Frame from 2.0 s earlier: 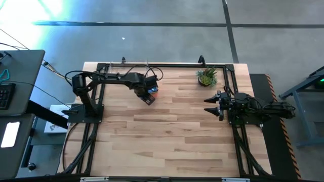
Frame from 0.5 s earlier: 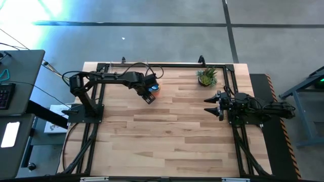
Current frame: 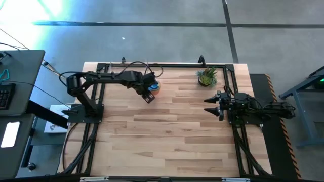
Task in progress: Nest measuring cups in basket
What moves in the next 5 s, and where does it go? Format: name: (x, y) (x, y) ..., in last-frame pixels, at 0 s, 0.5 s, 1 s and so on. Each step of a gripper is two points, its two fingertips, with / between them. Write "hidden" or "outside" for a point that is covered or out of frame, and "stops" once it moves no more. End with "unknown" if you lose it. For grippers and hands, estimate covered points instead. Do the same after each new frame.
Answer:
stack of colorful measuring cups: (152, 88) (150, 83) (143, 75) (135, 66) (133, 68) (133, 72) (134, 74) stops
robot's left gripper: (145, 92)/(148, 95) (144, 88)/(147, 91) (138, 79)/(141, 82) (129, 71)/(132, 73) (129, 74)/(132, 76) (129, 77)/(131, 79) (129, 79)/(132, 80) (128, 78)/(133, 80) (128, 72)/(134, 76) (136, 80)/(138, 86) (133, 90)/(133, 97)

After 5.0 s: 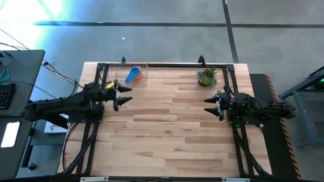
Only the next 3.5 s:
robot's left gripper: (133, 90)/(133, 97) (131, 95)/(131, 102) stops

